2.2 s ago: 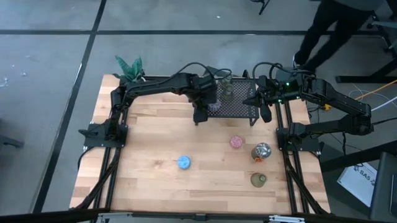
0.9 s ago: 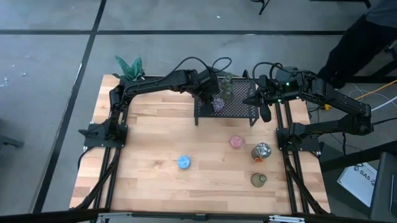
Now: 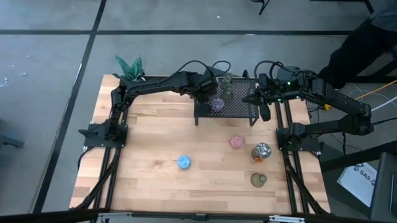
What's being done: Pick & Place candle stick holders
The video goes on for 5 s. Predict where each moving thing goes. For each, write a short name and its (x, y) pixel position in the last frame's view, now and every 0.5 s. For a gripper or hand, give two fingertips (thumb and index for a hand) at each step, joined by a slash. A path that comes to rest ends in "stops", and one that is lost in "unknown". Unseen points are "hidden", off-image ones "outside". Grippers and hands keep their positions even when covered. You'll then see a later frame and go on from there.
robot's left gripper: (207, 99)/(207, 99) (213, 100)/(213, 100) (219, 105)/(219, 105) (224, 103)/(224, 103) (217, 95)/(217, 95) (208, 88)/(208, 88) (202, 86)/(202, 86) stops
robot's right gripper: (242, 100)/(242, 100) (242, 100)/(242, 100) (242, 100)/(242, 100) (242, 100)/(242, 100) (240, 99)/(240, 99) (238, 99)/(238, 99) (234, 101)/(234, 100) (227, 104)/(228, 96) (221, 109)/(223, 97) (219, 113)/(220, 101) (219, 112)/(220, 100)

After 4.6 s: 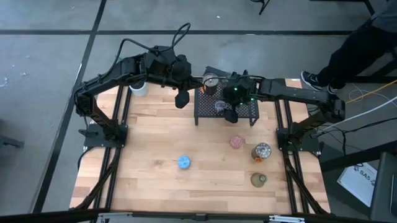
purple glass candlestick holder: (221, 107) (221, 107) (221, 107) (221, 107) (221, 107) (221, 107) (221, 107) (221, 107) (229, 106) (242, 99) (250, 87)
robot's right gripper: (218, 113)/(220, 100) (219, 113)/(220, 100) (225, 113)/(227, 100) (220, 114)/(221, 100) (219, 112)/(221, 99) (219, 111)/(222, 98) (219, 112)/(221, 100) (219, 112)/(221, 100) (229, 114)/(232, 102) (239, 107)/(244, 96) (249, 93)/(256, 83)

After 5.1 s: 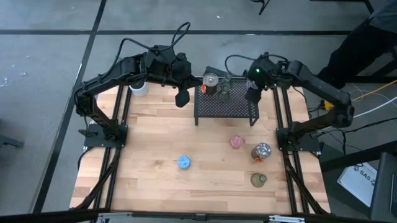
robot's right gripper: (249, 91)/(256, 80) (247, 82)/(255, 74) (244, 85)/(252, 77) (244, 85)/(251, 79) (242, 86)/(251, 79) (242, 85)/(250, 78) (240, 86)/(247, 77) (239, 99)/(243, 89) (248, 106)/(251, 97) (254, 114)/(256, 105) (258, 128)/(258, 119)

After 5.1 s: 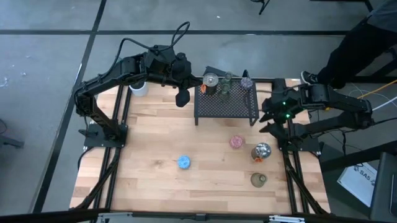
robot's left gripper: (202, 84)/(202, 84) (202, 84)/(202, 84) (202, 84)/(202, 84) (202, 84)/(202, 84) (197, 109)/(196, 111) (189, 118)/(187, 130) (185, 128)/(182, 144) (186, 143)/(180, 159) (188, 154)/(184, 170) stops
robot's right gripper: (260, 132)/(260, 122) (266, 138)/(265, 128) (265, 141)/(265, 131) (262, 141)/(262, 129) (256, 140)/(257, 128) (252, 138)/(253, 126) (251, 137)/(253, 125) stops

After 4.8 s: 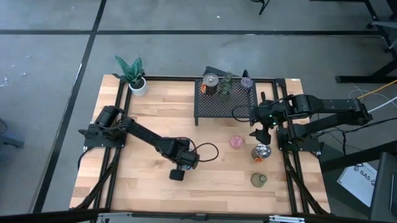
blue glass candlestick holder: (184, 162) (184, 162) (184, 162) (192, 149) (200, 133) (202, 112) (204, 111) stops
red broom: hidden hidden hidden hidden hidden hidden hidden (135, 38) (113, 44) (76, 53) (55, 57)
robot's left gripper: (186, 156)/(183, 171) (186, 156)/(183, 169) (185, 158)/(183, 170) (191, 147)/(191, 158) (199, 129)/(201, 141) (201, 108)/(205, 118) (201, 103)/(206, 113) (203, 103)/(208, 113) (203, 101)/(209, 113) (192, 103)/(196, 111) (192, 106)/(192, 106)

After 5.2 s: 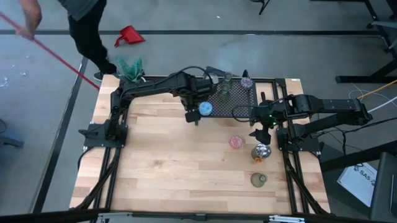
blue glass candlestick holder: (205, 109) (207, 109) (219, 106) (221, 106) (223, 105) (228, 105) stops
red broom: (55, 55) (69, 46) (57, 51) (62, 46) (67, 42) (62, 45) (27, 71) (13, 79) (4, 79) hidden (2, 79)
human hand: (17, 28)/(17, 33) (37, 8)/(38, 14) (21, 15)/(21, 20) (17, 9)/(17, 15) (13, 4)/(14, 9) (19, 6)/(22, 13) outside outside outside outside outside
robot's left gripper: (192, 107)/(192, 107) (197, 109)/(197, 109) (213, 109)/(213, 109) (217, 111)/(217, 111) (212, 102)/(212, 102) (221, 104)/(221, 104) (226, 104)/(226, 104) (216, 94)/(216, 94) (198, 85)/(198, 85) (183, 81)/(183, 81) (178, 75)/(178, 75)
robot's right gripper: (250, 135)/(252, 123) (250, 135)/(252, 123) (250, 135)/(252, 123) (250, 135)/(252, 123) (249, 134)/(252, 122) (249, 134)/(252, 122) (249, 134)/(252, 122) (245, 132)/(248, 120) (243, 129)/(246, 117) (238, 120)/(245, 107) (231, 114)/(238, 101)

